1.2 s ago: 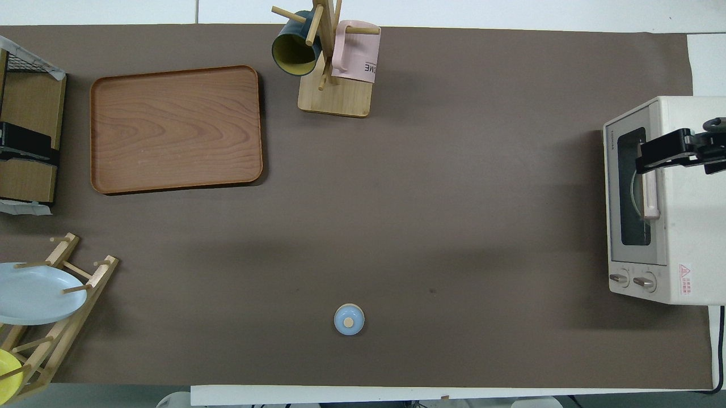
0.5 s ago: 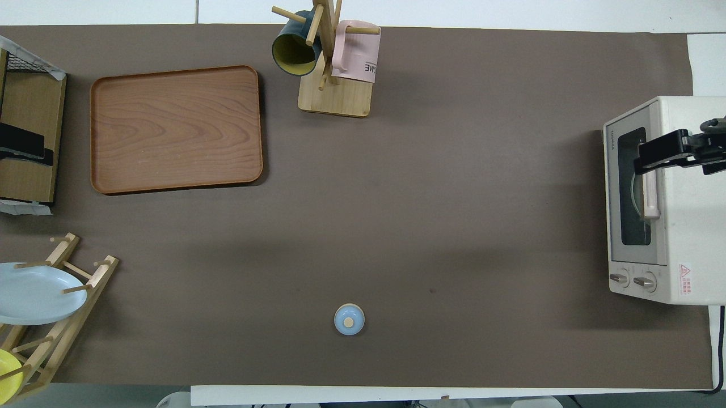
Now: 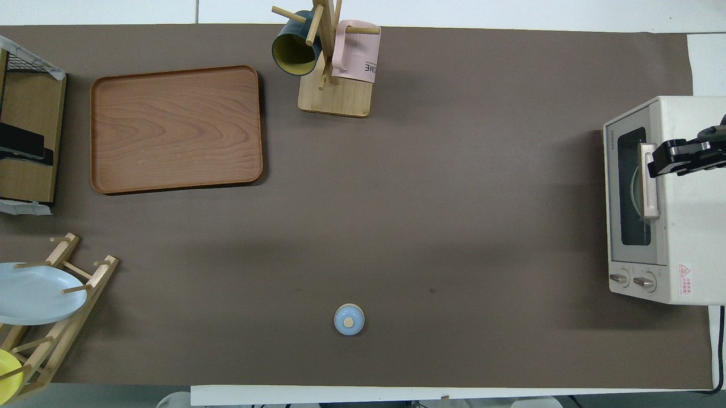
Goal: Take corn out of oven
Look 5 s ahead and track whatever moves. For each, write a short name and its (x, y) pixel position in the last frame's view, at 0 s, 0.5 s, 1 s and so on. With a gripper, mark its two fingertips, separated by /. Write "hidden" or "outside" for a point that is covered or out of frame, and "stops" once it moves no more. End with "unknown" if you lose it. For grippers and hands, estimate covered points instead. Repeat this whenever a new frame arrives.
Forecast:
toaster oven door with glass window: (635, 184) (635, 184) (635, 184) (634, 184) (609, 185) (581, 189) (571, 192) stops
robot's right gripper: (682, 168)/(655, 171) (685, 163)/(685, 163) (652, 167)/(652, 167) (648, 176)/(648, 176) (609, 176)/(609, 176) (538, 172)/(538, 172) (504, 162)/(503, 162) (564, 172)/(538, 168) (601, 185)/(575, 180) (594, 188)/(575, 186) (578, 185)/(576, 185)

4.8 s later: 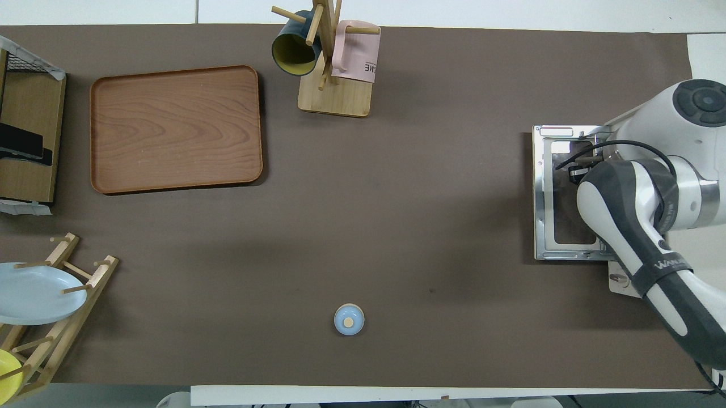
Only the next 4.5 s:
toaster oven door with glass window: (571, 193) (571, 193) (571, 193) (571, 193) (571, 193) (571, 193) (571, 193) (580, 189) (621, 184) (634, 184)
light green plate: hidden (561, 174) (388, 192) (370, 198) (363, 201) stops
yellow corn cob: hidden (579, 168) (405, 186) (374, 196) (362, 199) (366, 199) (366, 199) (292, 163) (186, 127) (154, 120)
robot's left gripper: (42, 157)/outside (42, 157)/outside (42, 157)/outside (40, 159)/outside (237, 183)/(187, 184) (360, 196)/(319, 194) (377, 197)/(352, 196) (308, 160)/(286, 161) (188, 123)/(166, 123) (149, 106)/(104, 107)
robot's right gripper: (590, 187)/(587, 187) (522, 172)/(521, 172) (353, 188)/(352, 188) (330, 192)/(314, 188) (468, 150)/(451, 148) (511, 185)/(511, 185) (530, 192)/(530, 192) (542, 185)/(542, 185) (626, 171)/(624, 171) (676, 166)/(642, 167)

